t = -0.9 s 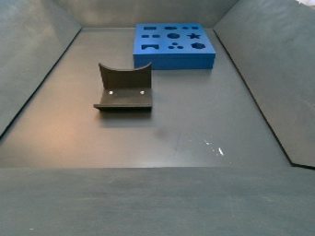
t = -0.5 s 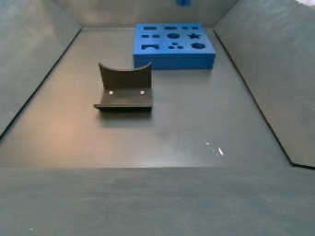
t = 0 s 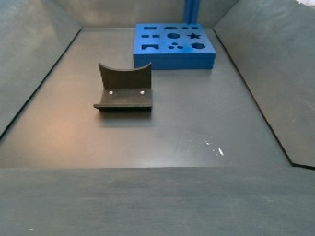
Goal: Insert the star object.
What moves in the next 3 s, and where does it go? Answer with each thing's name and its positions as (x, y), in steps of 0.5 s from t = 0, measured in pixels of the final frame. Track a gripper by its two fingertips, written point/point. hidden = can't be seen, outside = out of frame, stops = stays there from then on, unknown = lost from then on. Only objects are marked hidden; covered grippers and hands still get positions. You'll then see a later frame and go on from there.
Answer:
blue star-shaped peg: (192, 3) (196, 14) (196, 21) (194, 26) (195, 29) (195, 31) (195, 32)
robot gripper: outside (190, 13)/(207, 14) (187, 15)/(205, 17) (186, 20)/(203, 22) (187, 23)/(203, 25) (187, 25)/(203, 27) (188, 26)/(204, 28)

